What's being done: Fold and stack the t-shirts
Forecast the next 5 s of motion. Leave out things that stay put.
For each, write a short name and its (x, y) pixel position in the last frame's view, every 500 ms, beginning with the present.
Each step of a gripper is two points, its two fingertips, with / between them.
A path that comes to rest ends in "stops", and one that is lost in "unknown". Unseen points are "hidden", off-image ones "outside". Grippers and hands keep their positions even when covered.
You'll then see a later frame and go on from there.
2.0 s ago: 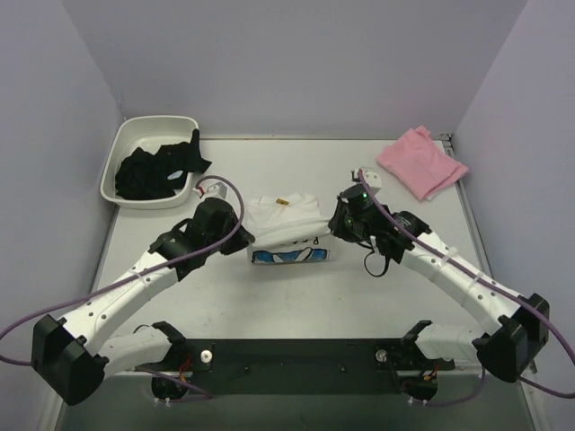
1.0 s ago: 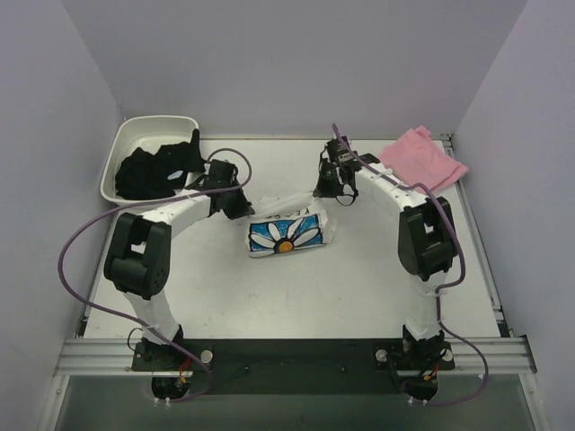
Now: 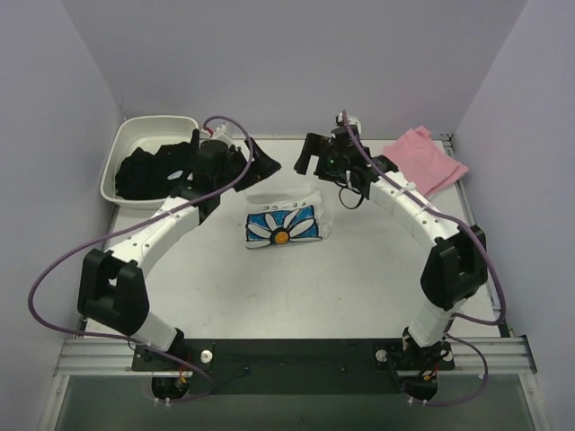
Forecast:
robot's left gripper: (258, 176)/(279, 165) (270, 201)/(284, 190) (273, 207)/(284, 197) (270, 213)/(280, 202) (262, 198)/(273, 188) (255, 188)/(268, 181) (249, 200)/(264, 194) (247, 204)/(262, 198) (247, 206)/(263, 202) (261, 196)/(279, 190) (274, 171)/(292, 164)
robot's right gripper: (296, 167)/(326, 174) (276, 184)/(291, 202) (276, 190)/(286, 211) (279, 208)/(288, 228) (282, 202)/(295, 220) (268, 154)/(281, 172) (250, 171)/(264, 190) (258, 166)/(269, 185) (269, 159)/(281, 176) (298, 152)/(311, 165) (303, 197)/(316, 210)

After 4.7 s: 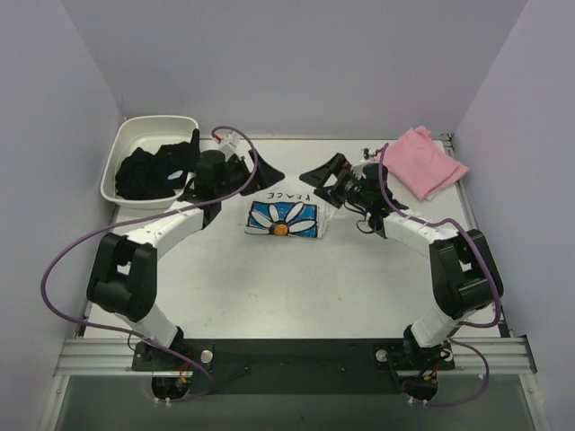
white t-shirt with daisy print: (288, 207) (288, 207) (286, 205) (281, 202) (281, 202) (281, 202) (281, 202) (281, 202) (281, 202) (279, 204) (269, 211)
folded pink t-shirt: (421, 163) (421, 163) (421, 163) (421, 163) (421, 163) (421, 164) (420, 166) (412, 171) (390, 183) (360, 205) (354, 238)
robot's left gripper: (265, 181)/(283, 175) (277, 173)/(294, 166) (271, 181)/(288, 173) (260, 183)/(277, 175) (270, 209)/(293, 204) (258, 245)/(283, 242) (260, 250)/(284, 247) (257, 249)/(281, 247) (247, 257)/(271, 254) (241, 259)/(264, 257) (238, 267)/(262, 264)
robot's right gripper: (301, 177)/(314, 191) (303, 195)/(315, 208) (302, 201)/(315, 213) (306, 197)/(326, 208) (365, 129)/(394, 139) (413, 158)/(439, 171) (402, 163)/(426, 177) (396, 169)/(420, 183) (370, 183)/(398, 192) (336, 212)/(366, 214) (331, 256)/(363, 255)

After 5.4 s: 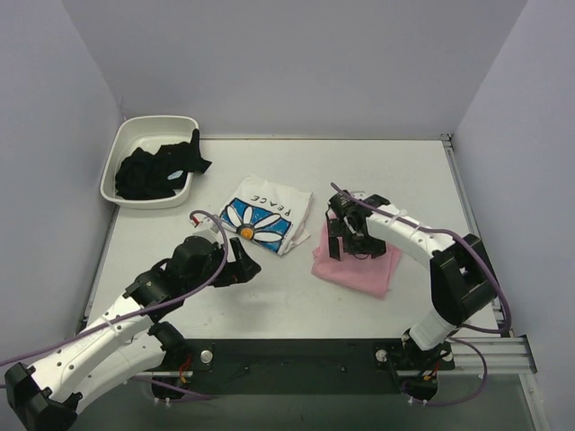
white t-shirt with daisy print: (267, 214) (267, 214) (267, 214) (268, 220) (265, 235) (265, 236) (265, 237) (268, 240) (260, 255) (258, 261) (258, 264)
robot's left gripper: (235, 270)/(260, 267) (218, 256)/(245, 248) (180, 251)/(203, 233) (185, 258)/(207, 241) (193, 260)/(215, 244) (219, 275)/(239, 260) (224, 264)/(241, 247) (236, 255)/(236, 255) (227, 272)/(227, 272) (222, 283)/(222, 283) (221, 283)/(221, 283)
robot's right gripper: (339, 258)/(372, 256) (274, 220)/(307, 216) (229, 222)/(257, 220) (230, 241)/(256, 237) (238, 272)/(262, 260) (240, 279)/(265, 266) (240, 280)/(265, 268) (242, 284)/(267, 271) (244, 270)/(271, 258) (270, 217)/(299, 214) (272, 236)/(300, 233)

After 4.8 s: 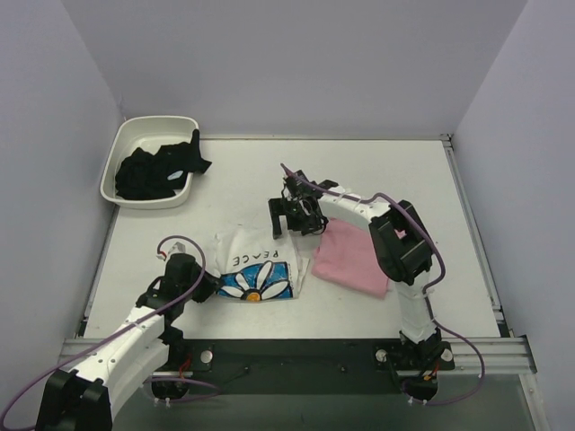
white t-shirt with daisy print: (258, 264) (258, 264) (258, 264) (261, 251) (263, 237) (302, 237) (352, 242) (366, 245) (362, 249) stops
robot's left gripper: (222, 283)/(222, 283) (221, 283)/(221, 283) (221, 283)/(221, 283) (219, 283)/(219, 283) (220, 249)/(220, 249) (260, 232)/(260, 232) (315, 239)/(315, 239) (329, 246)/(329, 246) (324, 254)/(324, 254) (298, 253)/(324, 248) (331, 209)/(356, 205)
robot's right gripper: (274, 237)/(302, 233) (269, 236)/(296, 233) (274, 240)/(282, 239) (277, 243)/(280, 243) (280, 215)/(284, 215) (324, 196)/(329, 196) (383, 215)/(387, 216) (385, 216)/(389, 218) (383, 224)/(387, 226) (377, 214)/(406, 228) (369, 203)/(399, 218)

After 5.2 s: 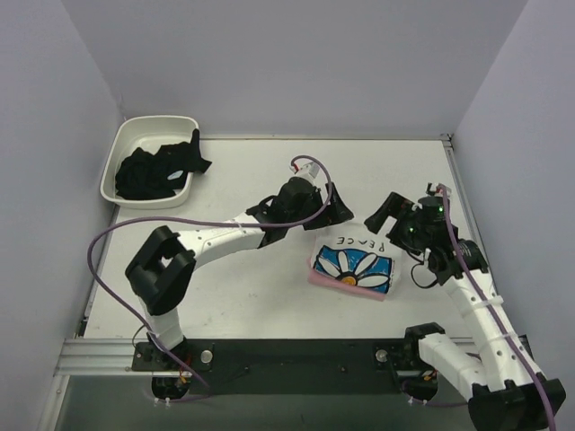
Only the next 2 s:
robot's left gripper: (330, 219)/(352, 214) (341, 214)/(360, 209) (351, 215)/(369, 210) (333, 218)/(350, 211) (315, 220)/(332, 212)
robot's right gripper: (366, 221)/(394, 236) (361, 251)/(387, 265) (357, 257)/(382, 271) (354, 266)/(380, 279) (358, 272)/(385, 285)

